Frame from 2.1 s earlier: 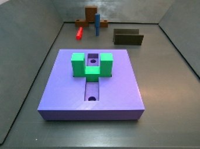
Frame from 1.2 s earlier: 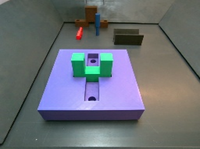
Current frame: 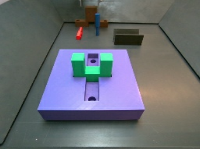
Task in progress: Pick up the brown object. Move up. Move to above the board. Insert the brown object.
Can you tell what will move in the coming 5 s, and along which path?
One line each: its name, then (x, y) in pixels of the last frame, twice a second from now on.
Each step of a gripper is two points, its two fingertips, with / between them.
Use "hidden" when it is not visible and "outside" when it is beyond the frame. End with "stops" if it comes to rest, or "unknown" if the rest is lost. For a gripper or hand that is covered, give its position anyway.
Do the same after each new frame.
brown T-shaped block: (91, 17) (91, 17) (91, 17) (91, 17) (91, 17) (91, 17) (90, 17) (89, 17) (90, 16) (91, 13) (91, 5)
gripper: (98, 7)/(82, 5) (97, 11)/(82, 10) (100, 10)/(84, 9) (99, 11)/(83, 10) (97, 13)/(81, 11) (96, 12)/(81, 11) (94, 12)/(84, 11) (92, 12)/(85, 11) (93, 11)/(86, 11) (94, 9)/(87, 9) outside

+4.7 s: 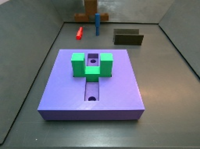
brown T-shaped block: (91, 11) (91, 1) hidden hidden hidden hidden hidden (123, 1) (115, 3) (106, 11) (107, 24)
gripper: (94, 4)/(87, 4) outside outside outside outside outside outside outside outside outside outside

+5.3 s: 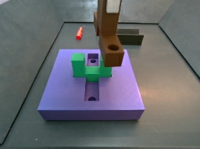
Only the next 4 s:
brown T-shaped block: (108, 31) (104, 38) (96, 44) (93, 50) (90, 62) (88, 69) (90, 69) (91, 69) (93, 71)
gripper: (110, 6)/outside (106, 18)/(105, 11) (96, 24)/(97, 16) (94, 31)/(95, 23) (91, 46)/(92, 37) (89, 54)/(90, 45) (90, 56)/(91, 46) (92, 55)/(93, 46) (95, 57)/(96, 48)

